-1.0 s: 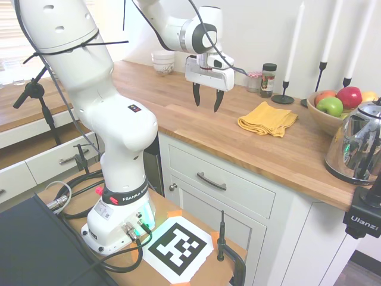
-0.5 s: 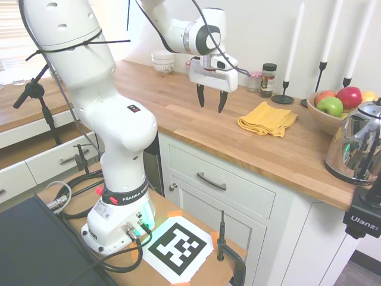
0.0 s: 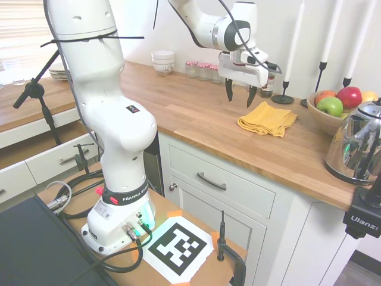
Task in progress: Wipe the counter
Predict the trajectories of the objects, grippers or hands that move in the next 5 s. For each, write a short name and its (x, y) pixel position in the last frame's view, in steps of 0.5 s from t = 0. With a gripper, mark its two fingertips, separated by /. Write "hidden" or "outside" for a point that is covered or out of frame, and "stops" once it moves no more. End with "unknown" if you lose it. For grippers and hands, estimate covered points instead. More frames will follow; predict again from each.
yellow cloth: (267, 120) (267, 120) (267, 120) (267, 120) (267, 120) (267, 120) (267, 120) (267, 120) (242, 112) (225, 108) (220, 108)
gripper: (249, 104)/(233, 98) (269, 103)/(252, 97) (279, 111)/(263, 104) (280, 120)/(264, 113) (280, 123)/(263, 115) (276, 123)/(264, 117) (272, 121)/(265, 118) (269, 120)/(268, 119) (249, 111)/(247, 110) (219, 104)/(218, 104) (195, 101)/(194, 101)

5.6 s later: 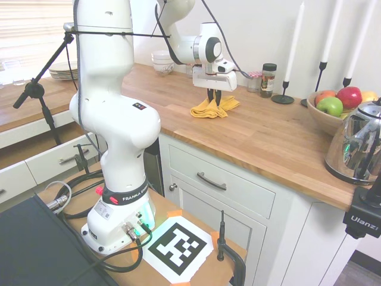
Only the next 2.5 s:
yellow cloth: (214, 107) (243, 116) (259, 122) (261, 123) stops
gripper: (215, 105)/(213, 104) (244, 113)/(242, 113) (260, 120)/(259, 119) (263, 121)/(262, 121) (270, 120)/(263, 118) (278, 118)/(265, 113)

